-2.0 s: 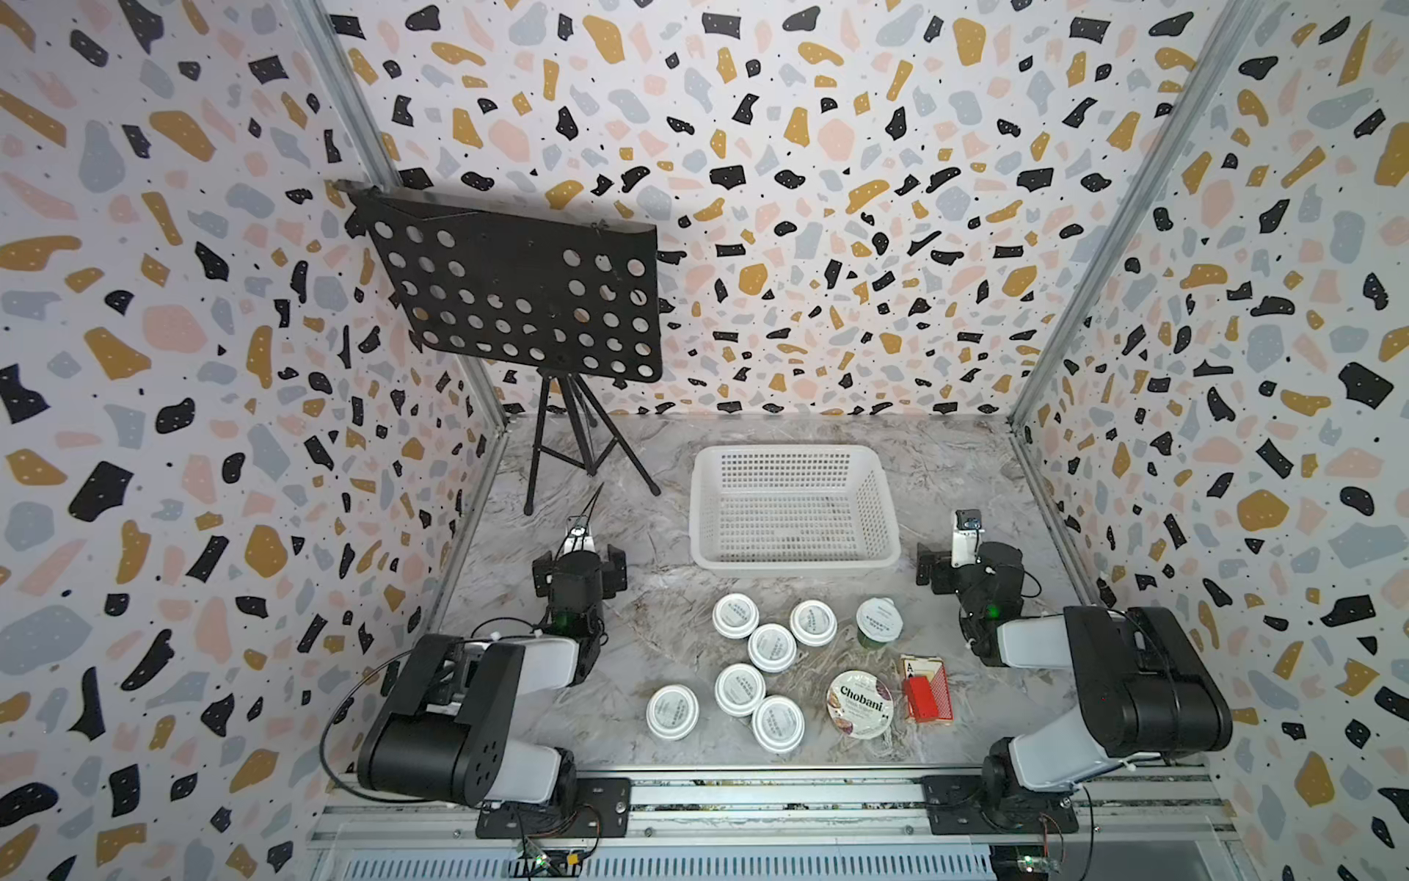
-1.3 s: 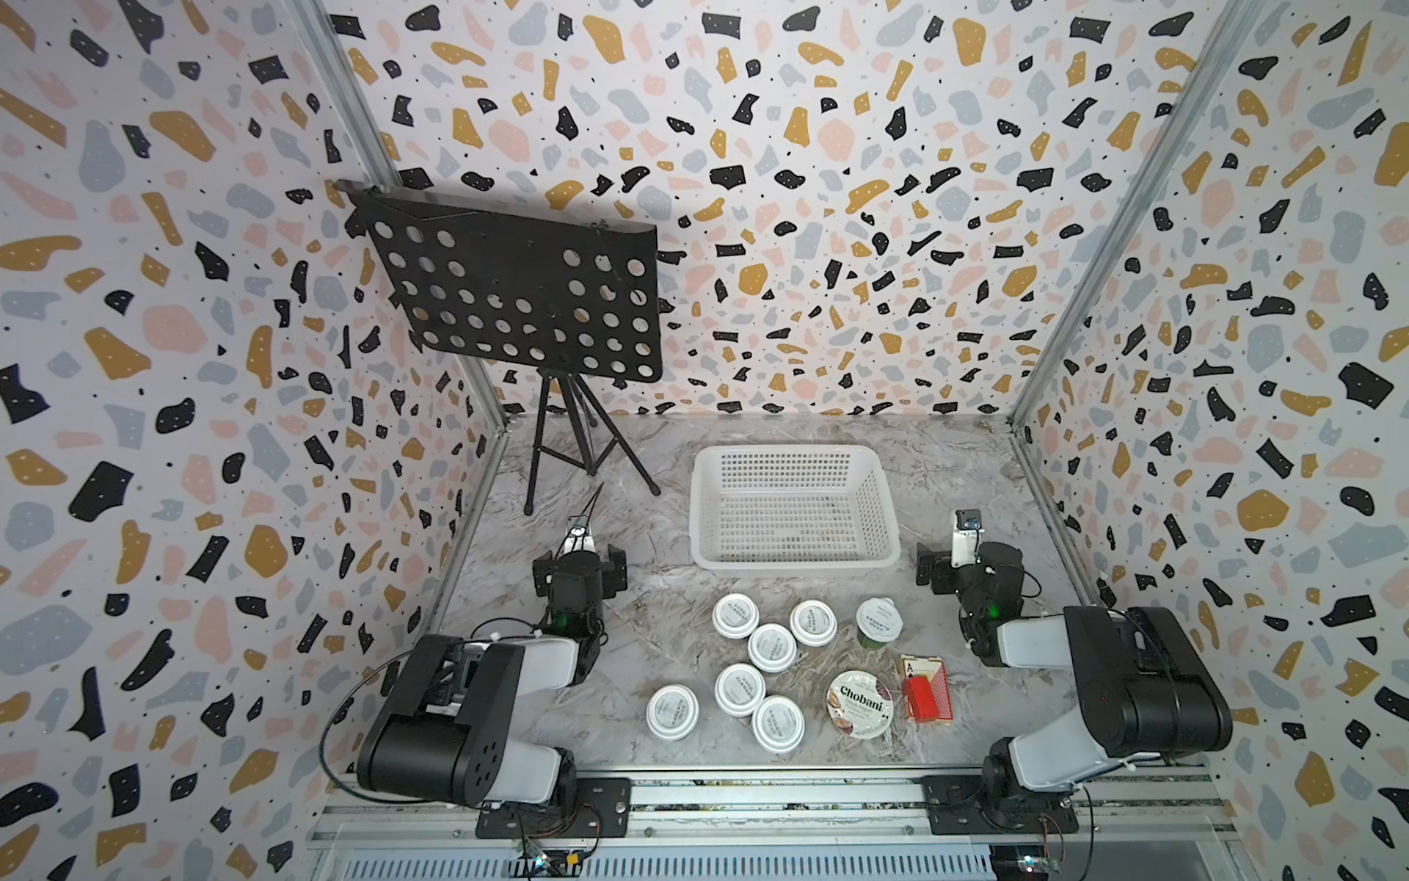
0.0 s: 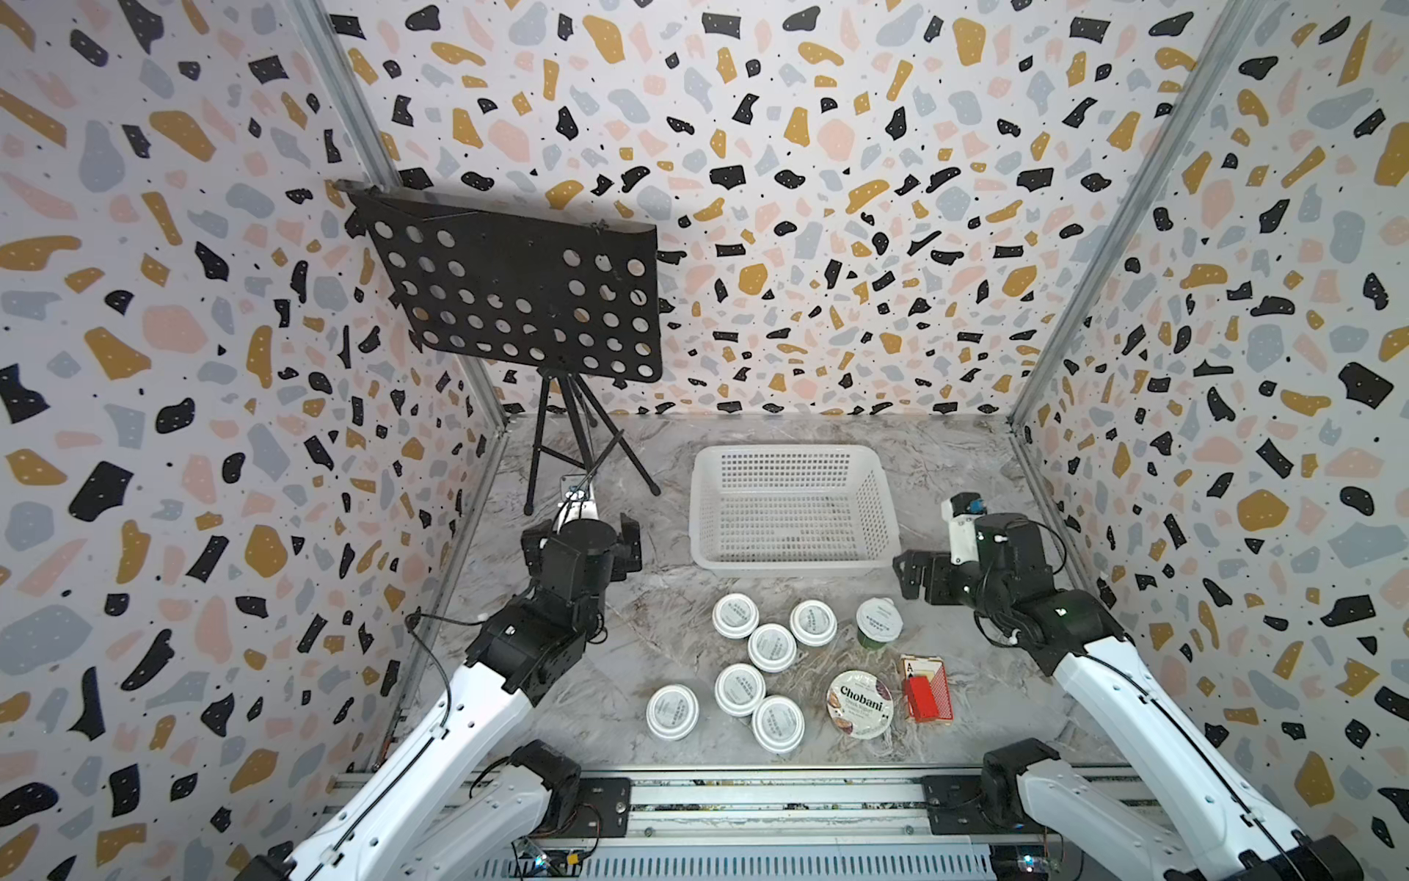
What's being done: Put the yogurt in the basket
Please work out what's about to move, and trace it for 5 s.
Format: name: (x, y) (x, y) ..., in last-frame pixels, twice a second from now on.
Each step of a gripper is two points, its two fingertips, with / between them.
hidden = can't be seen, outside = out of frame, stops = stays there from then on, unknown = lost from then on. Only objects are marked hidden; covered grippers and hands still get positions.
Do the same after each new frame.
green yogurt cup with white lid: (876, 623) (876, 623) (876, 623) hidden hidden hidden hidden hidden hidden hidden (831, 501)
left gripper: (555, 551)/(621, 546) (559, 564)/(623, 559) (563, 564)/(627, 559) (567, 564)/(630, 561) (571, 564)/(633, 563) (574, 564)/(635, 565) (575, 564)/(636, 566) (573, 564)/(634, 564) (580, 561)/(641, 566) (587, 560)/(646, 569) (594, 562)/(652, 573)
right gripper: (898, 581)/(960, 577) (885, 632)/(942, 617) (865, 632)/(920, 611) (858, 632)/(912, 610) (854, 632)/(907, 610) (855, 632)/(901, 611) (856, 632)/(898, 612) (864, 625)/(905, 605) (851, 566)/(893, 548) (823, 516)/(863, 499) (813, 508)/(849, 492)

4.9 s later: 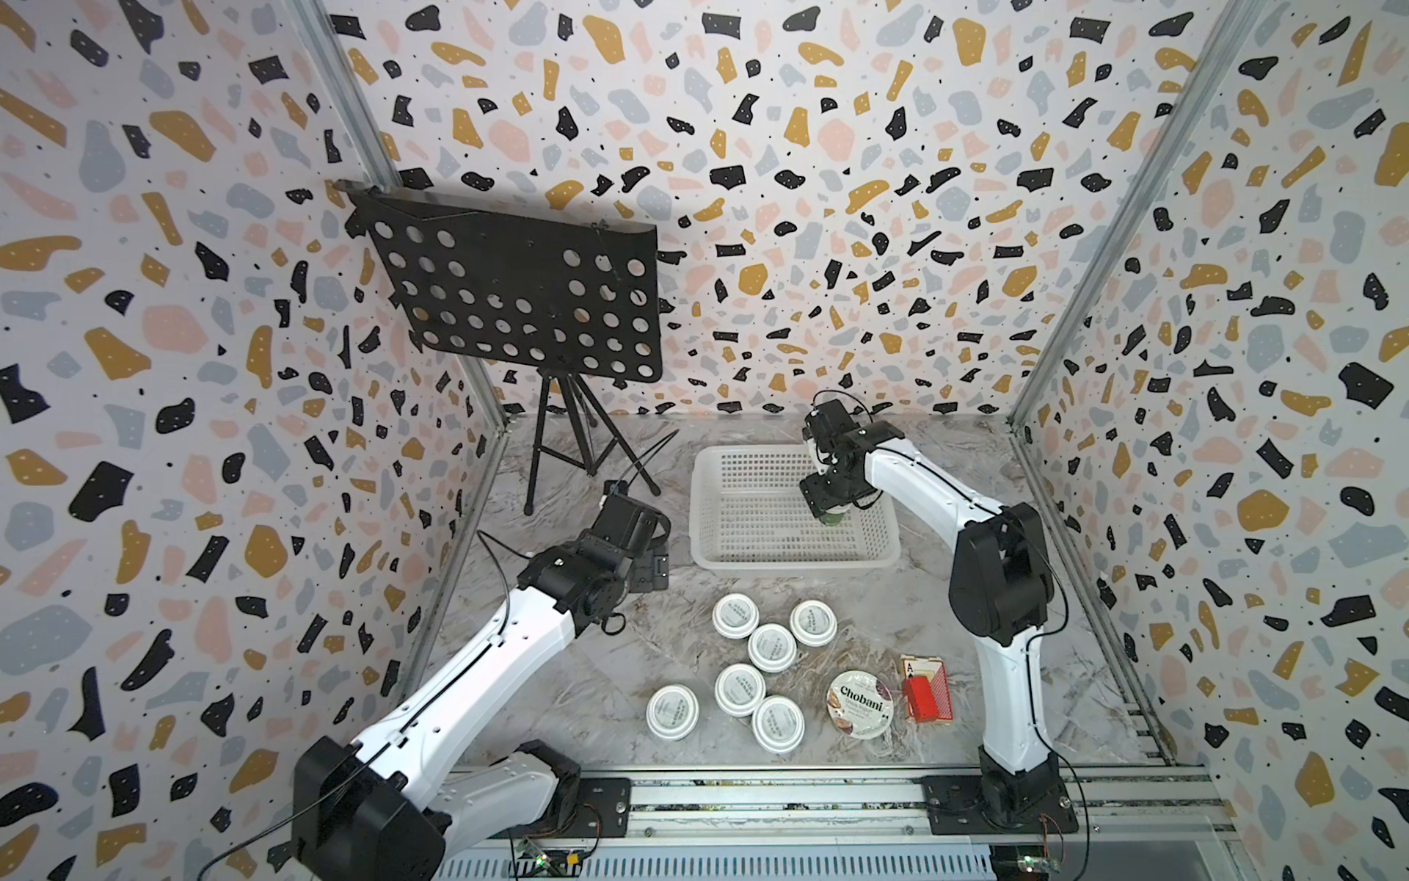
right gripper: (812, 509)/(848, 493) (817, 504)/(852, 489) (818, 504)/(853, 489) (819, 505)/(855, 488) (819, 506)/(859, 486) (818, 506)/(862, 484) (826, 505)/(874, 485) (858, 567)/(910, 544) (876, 694)/(929, 659) (852, 736)/(892, 687) (843, 733)/(883, 683)

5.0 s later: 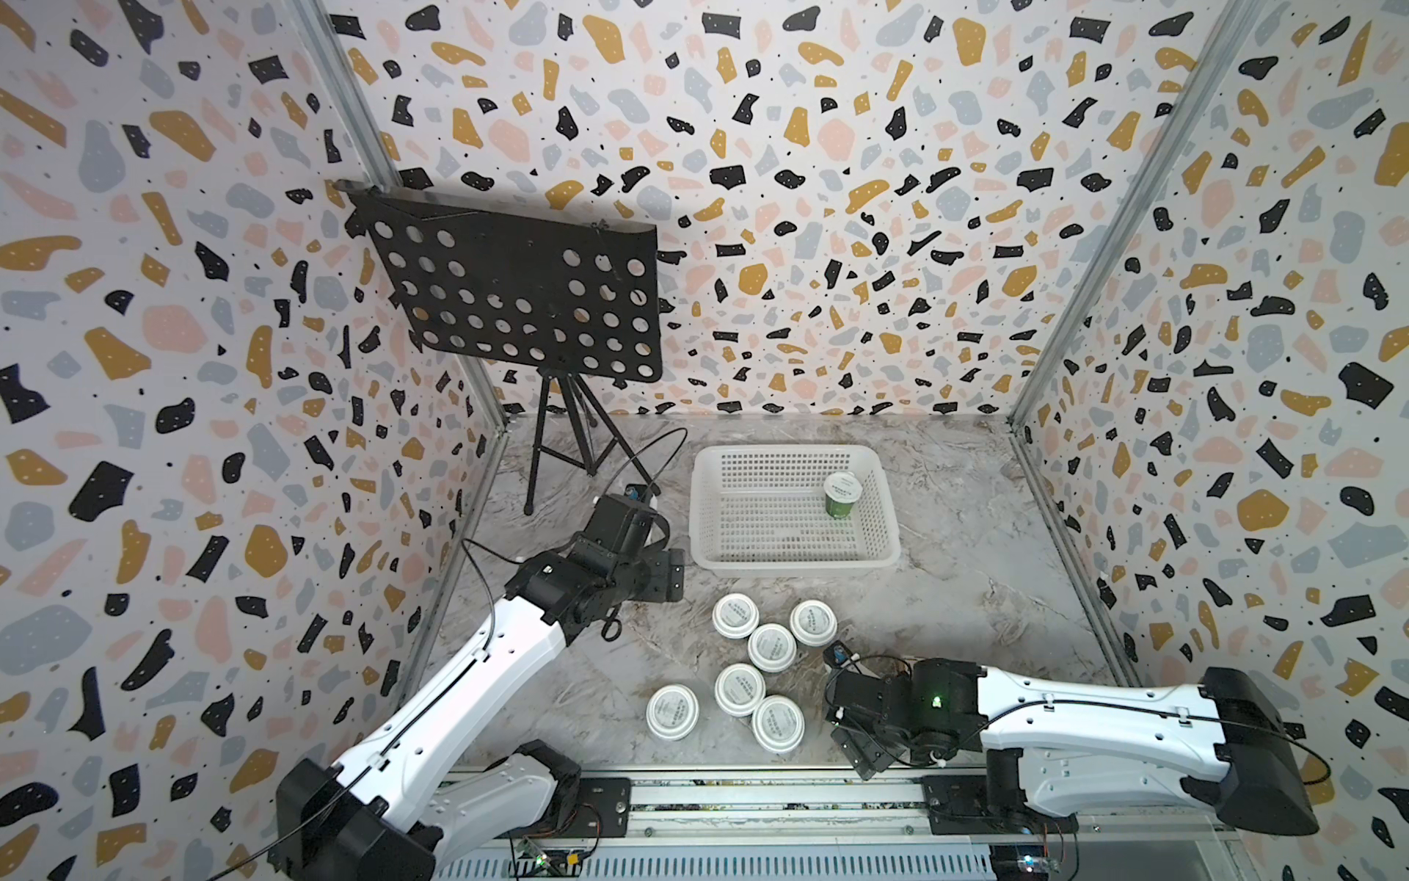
Chobani yogurt tub: hidden hidden hidden (876, 672) (876, 672) (874, 672) (865, 670) (861, 667) (865, 659) (876, 603) (855, 564)
right gripper: (843, 733)/(883, 683) (849, 718)/(889, 669) (854, 702)/(895, 659) (859, 679)/(902, 661) (872, 656)/(902, 675) (872, 656)/(896, 676) (876, 665)/(892, 676) (881, 667)/(889, 674) (887, 659)/(894, 665) (903, 601)/(909, 608) (879, 561)/(885, 566)

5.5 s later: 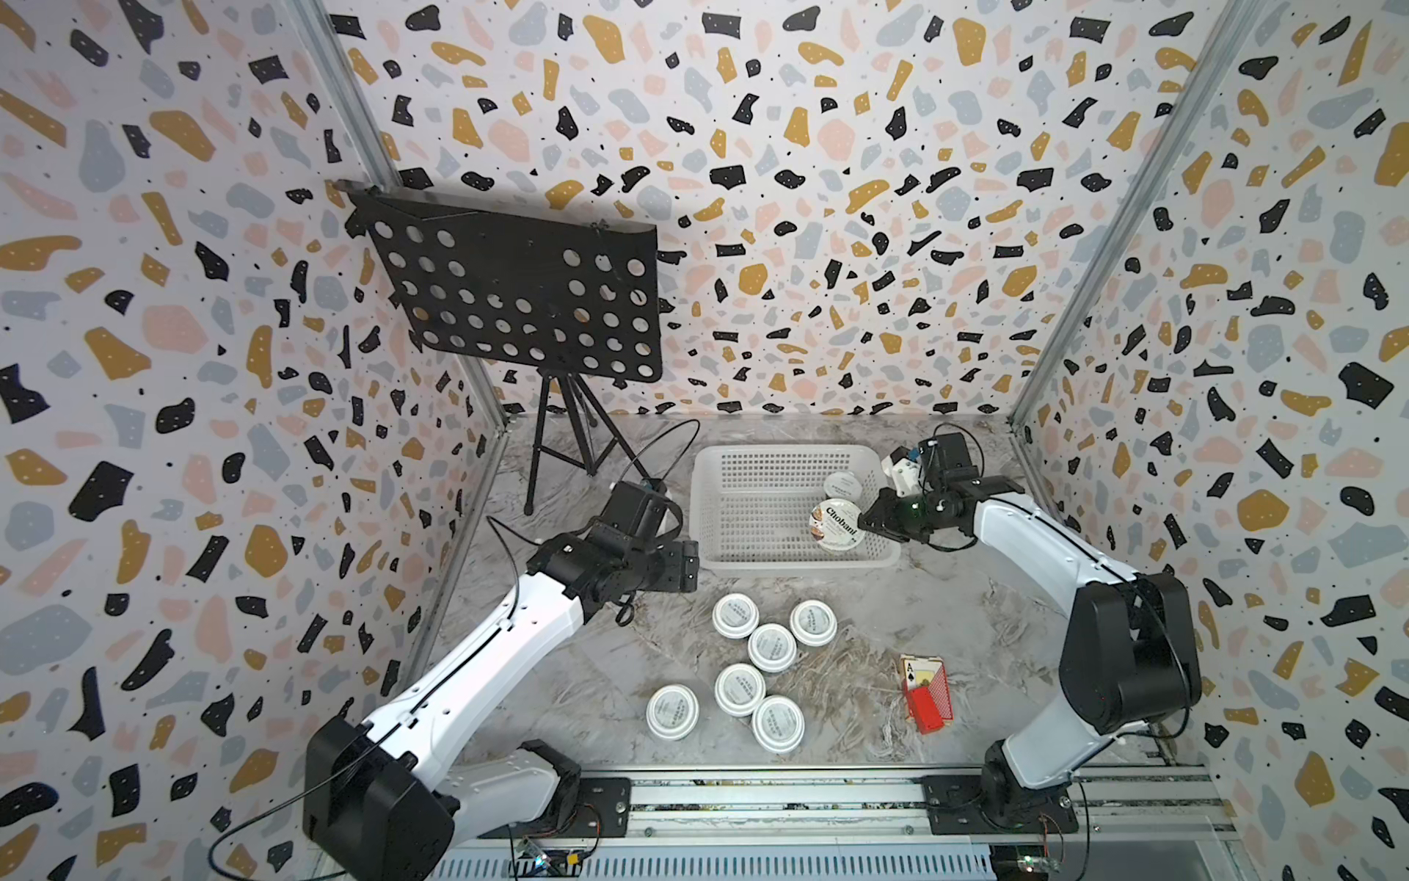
right gripper: (856, 520)/(861, 524) (856, 526)/(861, 530) (856, 523)/(872, 531) (838, 531)/(876, 526) (829, 542)/(874, 523) (829, 546)/(872, 522) (832, 551)/(875, 526) (838, 569)/(885, 543) (828, 612)/(878, 582) (805, 637)/(854, 606) (799, 635)/(846, 604)

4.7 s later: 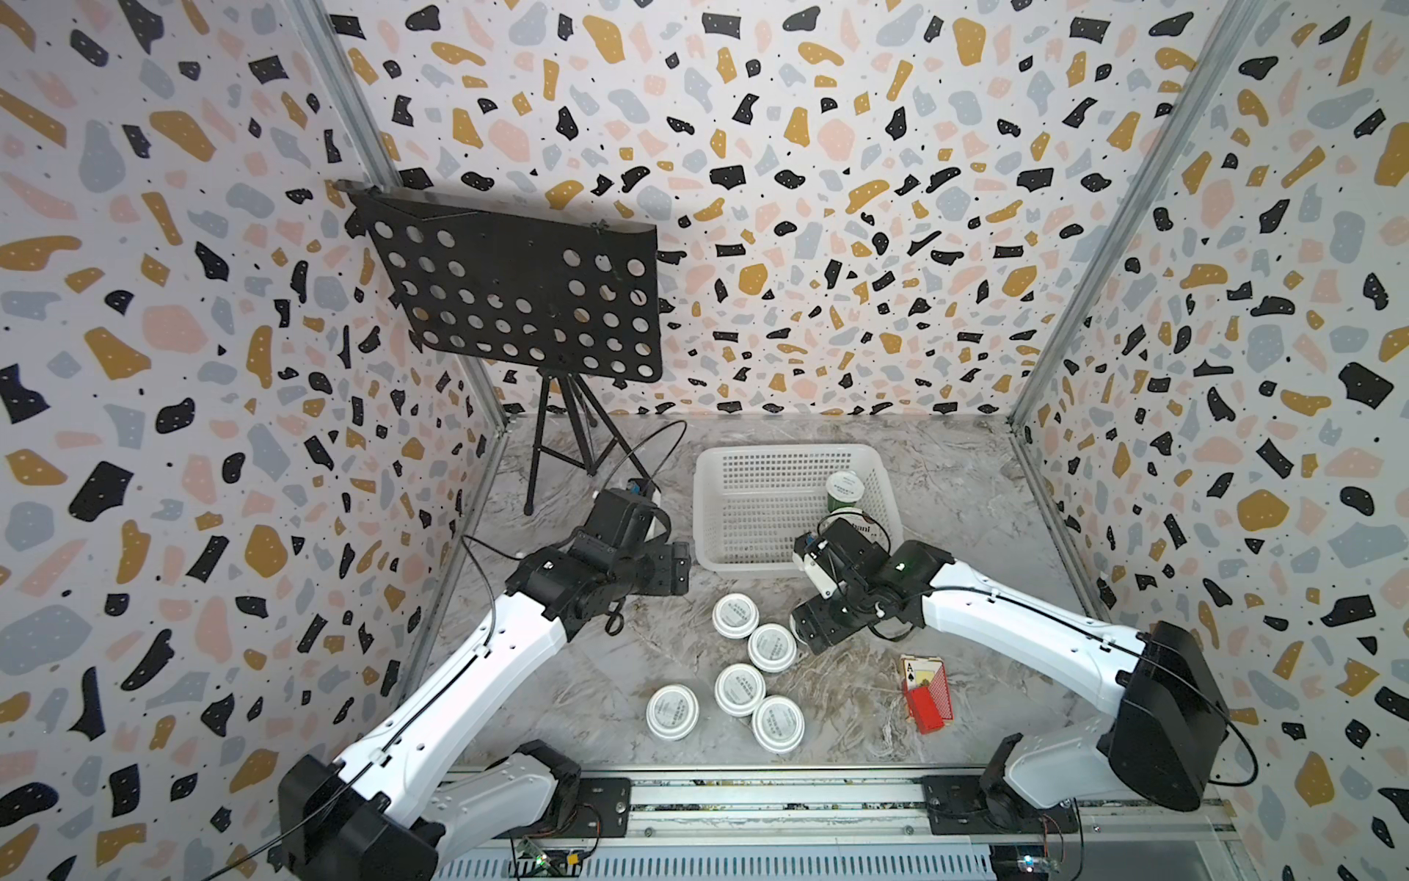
right gripper: (799, 637)/(848, 606) (799, 634)/(845, 603) (808, 621)/(858, 596) (802, 615)/(853, 591) (794, 622)/(845, 598) (793, 627)/(841, 601) (793, 632)/(839, 603) (800, 631)/(837, 607) (803, 628)/(841, 604) (810, 603)/(850, 581) (791, 520)/(830, 502)

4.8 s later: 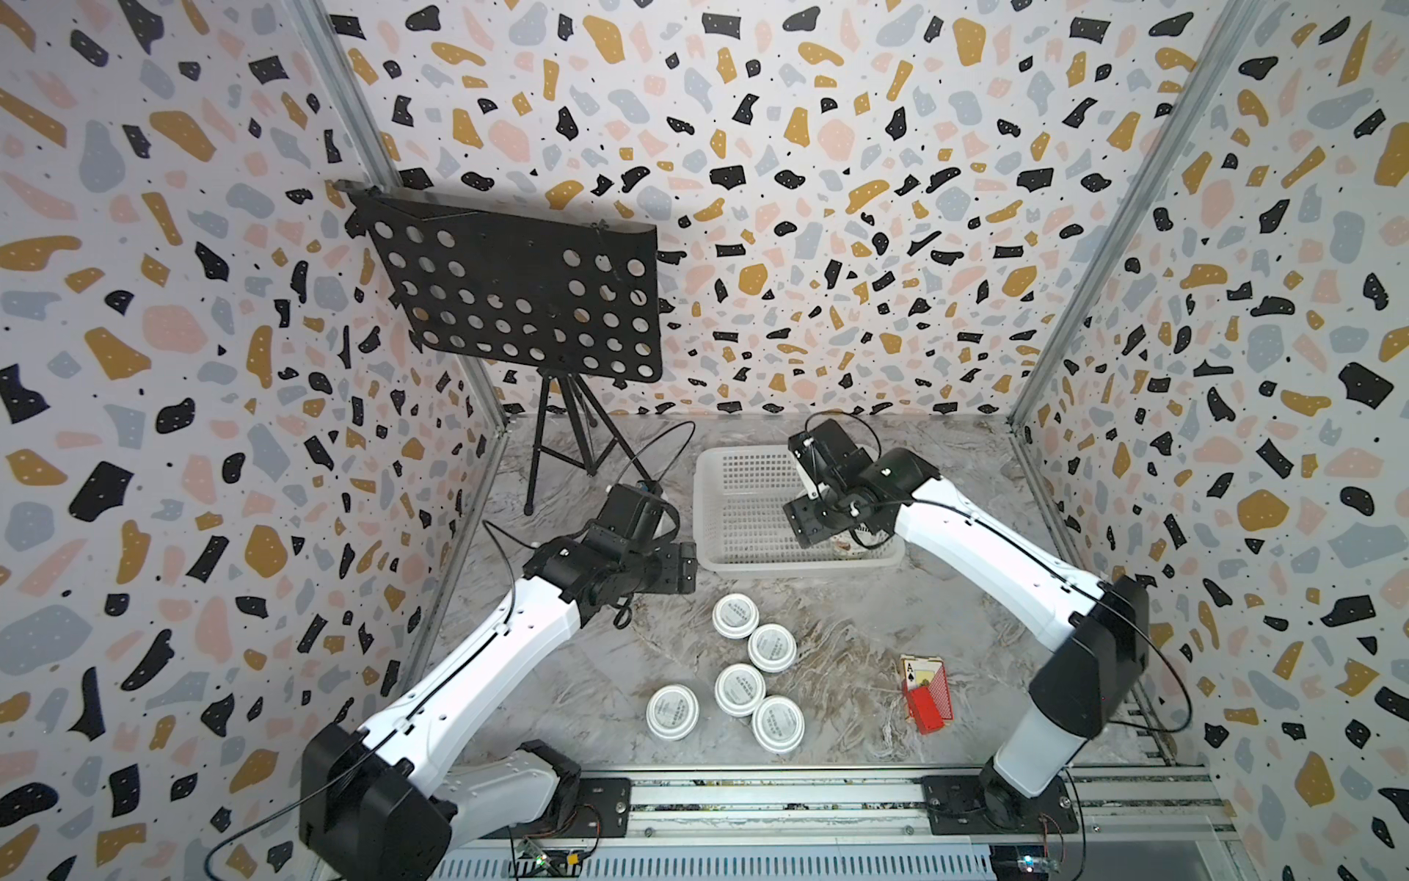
right gripper: (799, 533)/(839, 513) (775, 493)/(812, 480) (782, 492)/(818, 478) (786, 491)/(821, 478) (786, 491)/(821, 478) (782, 492)/(824, 477) (781, 492)/(827, 474) stops

